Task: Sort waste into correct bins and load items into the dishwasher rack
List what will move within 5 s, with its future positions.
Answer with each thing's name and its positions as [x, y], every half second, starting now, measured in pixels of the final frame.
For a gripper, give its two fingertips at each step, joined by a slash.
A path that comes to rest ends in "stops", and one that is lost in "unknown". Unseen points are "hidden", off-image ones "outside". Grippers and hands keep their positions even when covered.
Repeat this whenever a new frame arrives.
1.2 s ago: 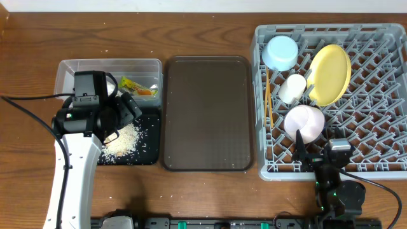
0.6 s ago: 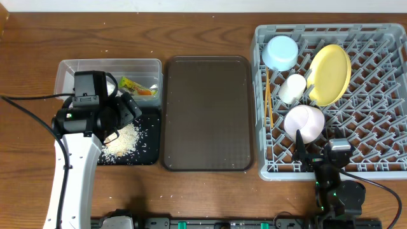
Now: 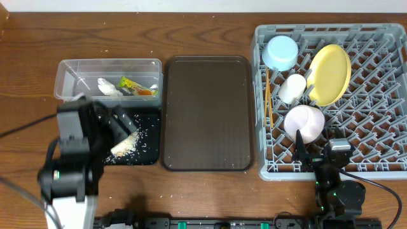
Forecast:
robot's left gripper: [99, 131]/[127, 112] [112, 162]/[139, 146] [112, 141]/[136, 129] [113, 136]/[137, 127] [115, 127]/[144, 125] [122, 127]/[154, 133] [119, 127]/[152, 132] stops

